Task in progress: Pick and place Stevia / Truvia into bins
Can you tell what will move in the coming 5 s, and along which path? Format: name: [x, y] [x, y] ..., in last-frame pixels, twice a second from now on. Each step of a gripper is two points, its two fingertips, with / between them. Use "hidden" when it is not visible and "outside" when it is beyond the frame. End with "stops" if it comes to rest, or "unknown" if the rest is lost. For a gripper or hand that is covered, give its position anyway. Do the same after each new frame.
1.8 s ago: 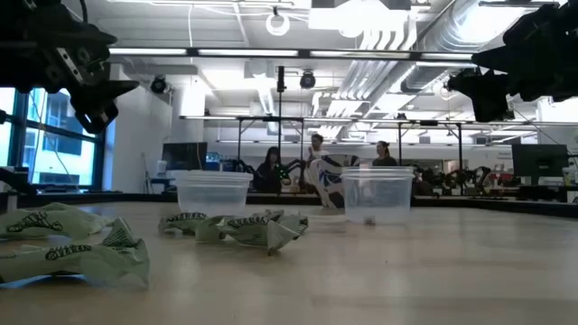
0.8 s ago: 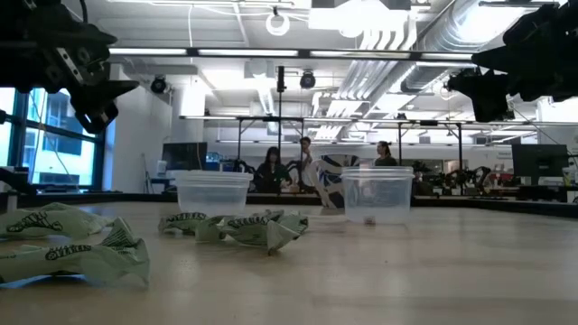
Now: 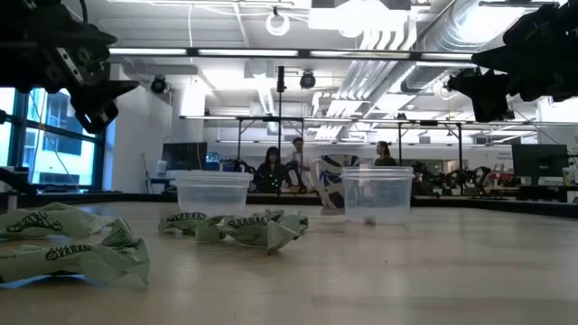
robot's left gripper: [135, 87]/[109, 39] [138, 83]/[115, 33] [154, 74]/[142, 29] [156, 78]/[146, 35] [154, 77]/[142, 33] [142, 91]/[123, 44] [137, 79]/[115, 27] [137, 75]/[121, 22] [137, 57]/[127, 23] [96, 99]/[62, 75] [71, 149]/[28, 131]
robot's right gripper: [472, 64]/[451, 85] [452, 78]/[442, 92] [457, 50]/[456, 77] [459, 39]/[456, 67] [402, 40]/[411, 64] [376, 70]/[391, 93] [358, 87]/[374, 112] [352, 119]/[349, 129] [375, 121]/[372, 120] [453, 131]/[446, 123] [503, 149]/[491, 141]

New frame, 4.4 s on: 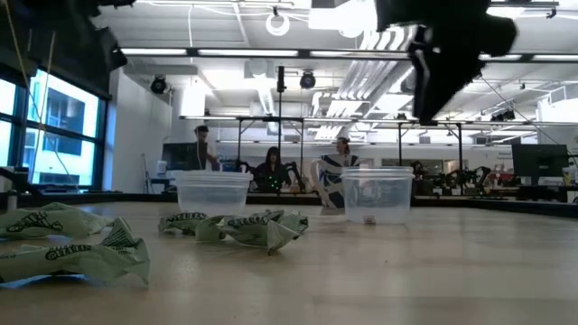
green Stevia packet: [76, 218] [76, 218] [76, 218] [76, 217] [76, 217] [138, 178] [181, 159] [215, 149] [211, 175] [207, 201] [206, 206]
robot's left gripper: [105, 81]/[76, 50] [71, 127]/[18, 100] [70, 198]/[48, 198] [65, 223]/[40, 230] [76, 228]/[70, 231] [138, 189]/[137, 190] [209, 151]/[209, 151] [214, 156]/[214, 155] [209, 181]/[210, 180] [195, 124]/[197, 113] [127, 146]/[125, 145]
robot's right gripper: [425, 124]/[418, 116] [503, 142]/[491, 137] [515, 159]/[501, 150] [514, 160]/[502, 151] [516, 161]/[504, 152] [510, 157]/[502, 149] [503, 152]/[497, 143] [496, 149]/[494, 142] [475, 146]/[474, 140] [410, 136]/[401, 133] [327, 128]/[331, 131]

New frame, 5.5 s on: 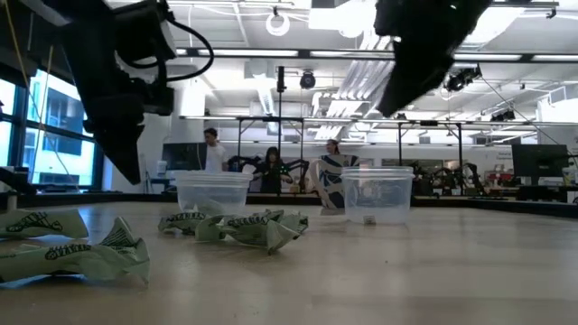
green Stevia packet: [206, 206] [206, 206] [220, 207] [243, 208] stops
clear plastic tub: [212, 193] [212, 193] [228, 194] [250, 194] stops
clear plastic tub: [377, 194] [377, 194] [377, 194] [377, 194] [377, 194] [377, 194] [401, 195] [436, 196] stops
robot's left gripper: [138, 183]/[139, 182] [165, 181]/[164, 181] [203, 187]/[203, 186] [189, 177]/[188, 176] [139, 163]/[137, 161] [96, 155]/[92, 151] [103, 155]/[100, 153] [94, 164]/[89, 162] [52, 181]/[14, 165] [60, 195]/outside [56, 240]/[17, 241]
robot's right gripper: [380, 115]/[385, 119] [416, 140]/[419, 141] [422, 143]/[425, 144] [416, 142]/[418, 144] [357, 105]/[356, 112] [314, 143]/[312, 148] [347, 191]/[343, 189] [341, 134]/[333, 133] [401, 143]/[387, 138] [439, 105]/[431, 103] [446, 92]/[443, 91]

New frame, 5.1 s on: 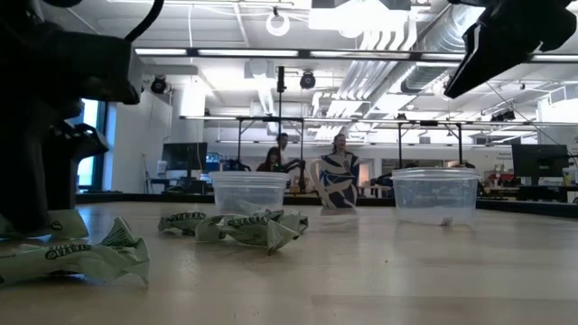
green Stevia packet: [43, 224] [99, 207] [245, 139] [247, 204] stops
robot's left gripper: [56, 248]/[23, 252] [115, 213]/[113, 213] [253, 144]/[253, 143] [251, 164]/[255, 156] [199, 159]/[173, 154] [164, 150]/[148, 144] [87, 141]/[71, 141] [31, 174]/[9, 172] [35, 173]/[11, 173] [38, 172]/[17, 172] [38, 173]/[17, 173]
robot's right gripper: [449, 95]/[446, 93] [448, 90]/[451, 91] [439, 88]/[443, 88] [440, 91]/[444, 91] [443, 106]/[444, 102] [393, 85]/[389, 91] [307, 125]/[309, 130] [277, 183]/[285, 181] [257, 194]/[269, 193] [260, 214]/[276, 209] [261, 228]/[272, 224]

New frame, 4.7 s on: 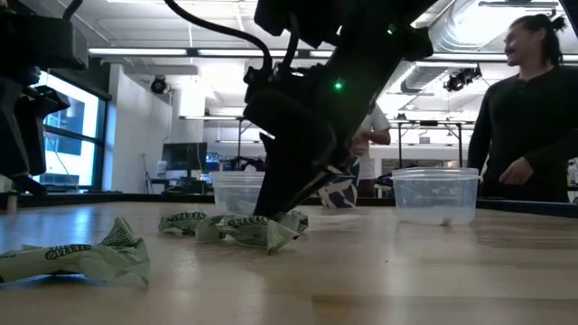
green Stevia packet: [267, 221] [270, 221] [258, 144] [253, 159] [253, 193] [254, 200] stops
green Stevia packet: [183, 221] [183, 221] [183, 221] [183, 221] [183, 221] [183, 221] [183, 221] [186, 219] [218, 183] [237, 181] [240, 192]
robot's left gripper: [38, 172]/[17, 172] [38, 173]/[17, 174] [38, 173]/[17, 174] [40, 173]/[20, 173] [54, 164]/[25, 164] [176, 185]/[153, 189] [200, 192]/[170, 199] [204, 226]/[172, 235] [215, 200]/[208, 202] [250, 146]/[248, 146] [246, 155]/[237, 153]
robot's right gripper: [257, 221]/[272, 217] [266, 227]/[270, 226] [261, 135]/[261, 135] [254, 162]/[255, 161] [274, 144]/[274, 140] [362, 125]/[355, 120] [428, 133]/[426, 130] [427, 137]/[426, 133] [422, 135]/[422, 132] [413, 133]/[413, 129] [377, 123]/[378, 123]

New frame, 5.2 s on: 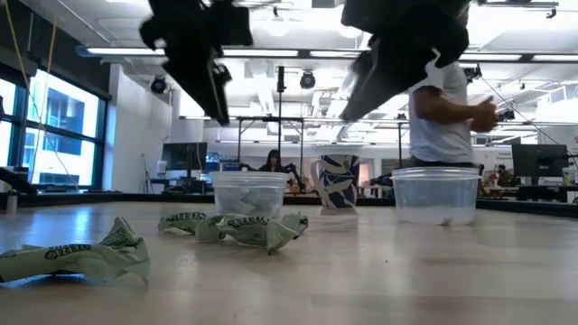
green Stevia packet: [286, 225] [286, 225] [286, 220] [281, 218] [278, 185] [275, 152] [269, 129] [254, 162] [248, 197] stops
robot's left gripper: [226, 126]/[216, 119] [125, 124]/[110, 118] [93, 125]/[75, 117] [95, 125]/[81, 118] [97, 125]/[83, 118] [95, 126]/[82, 121] [98, 125]/[84, 119] [103, 124]/[92, 119] [127, 126]/[104, 121] [189, 164]/[156, 155] [194, 225]/[159, 225]
robot's right gripper: [349, 119]/[342, 120] [302, 167]/[284, 160] [303, 218]/[282, 204] [288, 229]/[275, 214] [277, 223]/[271, 214] [277, 227]/[277, 227] [271, 146]/[271, 146] [247, 146]/[250, 147] [293, 128]/[295, 128] [380, 141]/[381, 135] [405, 140]/[408, 132]

